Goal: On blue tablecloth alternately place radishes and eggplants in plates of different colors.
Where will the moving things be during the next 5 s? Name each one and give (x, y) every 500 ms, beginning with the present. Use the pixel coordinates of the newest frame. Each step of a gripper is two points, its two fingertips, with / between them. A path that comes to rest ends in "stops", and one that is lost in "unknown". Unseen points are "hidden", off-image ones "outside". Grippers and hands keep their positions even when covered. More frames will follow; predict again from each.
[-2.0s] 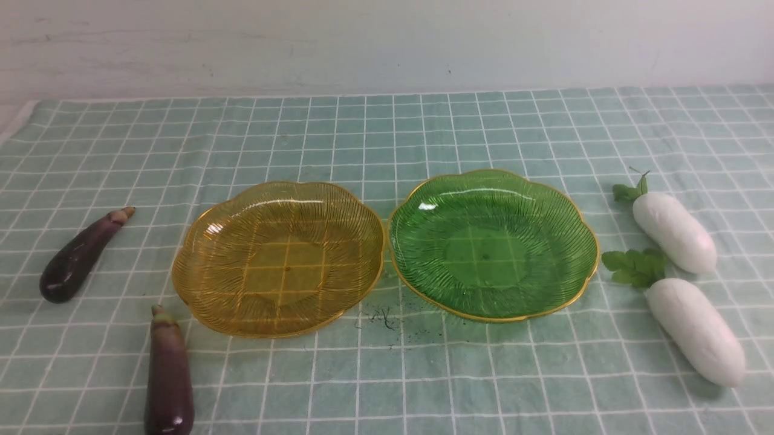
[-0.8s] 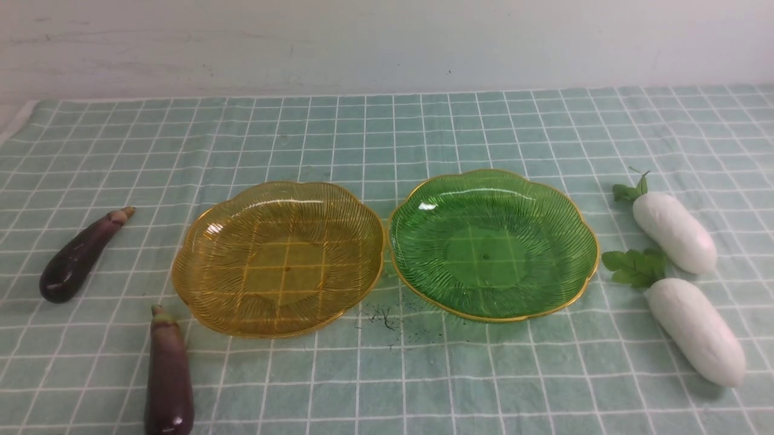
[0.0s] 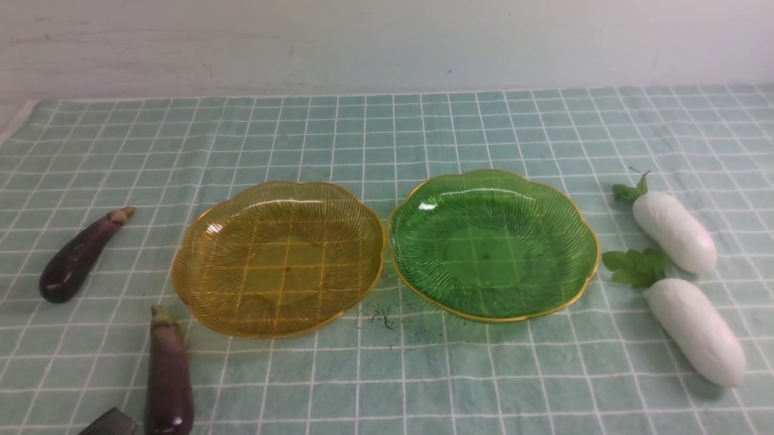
purple eggplant with green stem: (169, 375) (169, 375) (169, 375) (169, 375) (149, 367) (145, 352) (206, 309) (266, 267) (290, 248) stops
robot's left gripper: (109, 414)/(109, 414) (94, 319)/(94, 319) (176, 398)/(176, 398) (138, 369)/(162, 366) (148, 388)/(189, 380) (128, 308)/(165, 304) (261, 251)/(292, 252) (262, 241)/(306, 242) (160, 183)/(161, 183) (32, 252)/(36, 252) (47, 259)/(86, 256)
robot's right gripper: outside outside (769, 362)/(769, 362) (757, 377)/(757, 377) (754, 377)/(754, 377) (754, 377)/(754, 377) (741, 373)/(741, 373) (739, 373)/(740, 373) (739, 372)/(739, 372) (739, 371)/(739, 371) (738, 360)/(738, 360)

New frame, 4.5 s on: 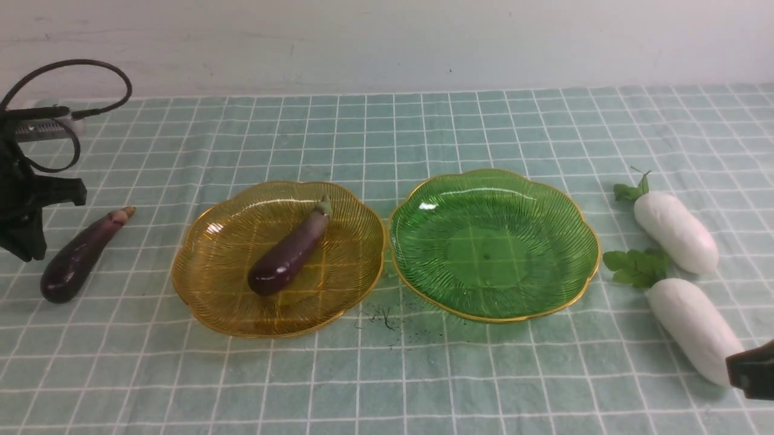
dark purple eggplant: (83, 255) (81, 255) (134, 212) (185, 187) (225, 236) (252, 253) stops
white radish with broad leaves: (687, 321) (687, 321) (687, 321) (687, 321) (687, 321) (687, 321) (687, 321) (691, 299) (697, 271) (621, 247) (507, 234)
robot's left gripper: (32, 252)/(36, 252) (47, 259)/(86, 256) (50, 271)/(86, 269) (193, 224)/(223, 221) (231, 244)/(268, 251) (233, 216)/(277, 221) (240, 211)/(284, 216) stops
robot's right gripper: (739, 371)/(739, 371) (738, 360)/(738, 360) (738, 358)/(738, 358) (738, 357)/(738, 357) (737, 356)/(738, 356) (739, 324)/outside (702, 352)/(765, 340) (697, 377)/(747, 368) (719, 357)/(767, 350) (579, 251)/(617, 244) (518, 282)/(552, 274)

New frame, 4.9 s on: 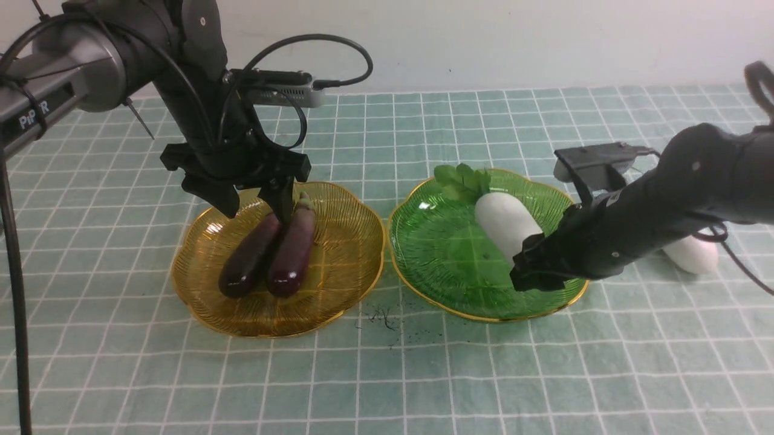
white radish with broad leaves: (508, 230) (499, 259) (498, 263) (498, 263) (498, 263) (498, 264) (495, 266) stops
white radish with small leaves: (671, 227) (671, 227) (671, 227) (678, 227) (646, 192) (598, 182) (534, 238) (522, 240) stops
robot's right gripper: (520, 280)/(553, 271) (517, 239)/(564, 228) (640, 207)/(686, 205) (660, 236)/(706, 235) (655, 216)/(696, 216) (567, 192)/(600, 198) (526, 237)/(575, 230) (581, 201)/(622, 196) (754, 325)/(757, 325) outside outside

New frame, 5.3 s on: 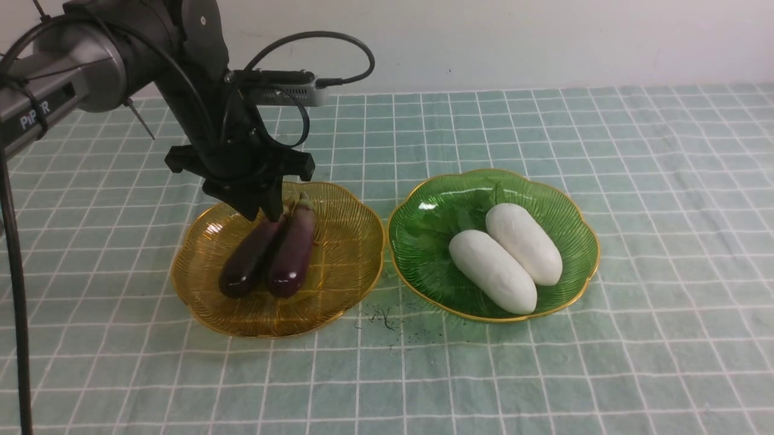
robot's left gripper: (258, 215)/(278, 216) (257, 214)/(257, 214) (252, 195)/(252, 195) (184, 70)/(184, 70) (7, 7)/(7, 7) outside outside (40, 417)/(40, 417) outside stops

